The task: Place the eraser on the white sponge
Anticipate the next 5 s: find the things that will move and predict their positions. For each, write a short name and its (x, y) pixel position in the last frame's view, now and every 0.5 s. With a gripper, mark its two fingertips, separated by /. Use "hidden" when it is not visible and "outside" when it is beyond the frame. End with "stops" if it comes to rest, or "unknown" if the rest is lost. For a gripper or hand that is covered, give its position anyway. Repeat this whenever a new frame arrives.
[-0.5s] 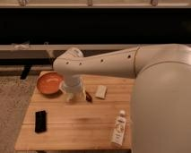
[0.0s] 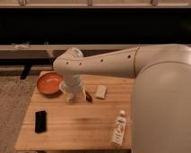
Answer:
robot's right gripper: (67, 102)/(85, 99) (67, 102)/(85, 99) (67, 102)/(85, 99) (67, 102)/(85, 99) (67, 102)/(85, 99) (60, 105)/(79, 102) (38, 120)/(58, 113) (27, 129)/(47, 120) (29, 126)/(48, 118) (30, 125)/(48, 117) (33, 125)/(49, 118)

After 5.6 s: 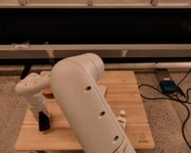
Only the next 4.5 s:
black eraser: (44, 120) (56, 115) (72, 103) (82, 92) (89, 88) (94, 87) (97, 87) (100, 87) (102, 86) (104, 85)
translucent plastic cup: hidden (68, 90) (68, 89) (70, 87) (72, 86) stops
robot's right gripper: (42, 121)/(44, 120) (53, 115)/(54, 114) (70, 102)/(72, 102) (80, 91)/(81, 91) (87, 87)/(88, 87) (93, 86)/(94, 86) (91, 86)/(101, 86) (91, 86)/(108, 86) (92, 84)/(110, 85) (93, 81)/(111, 80)

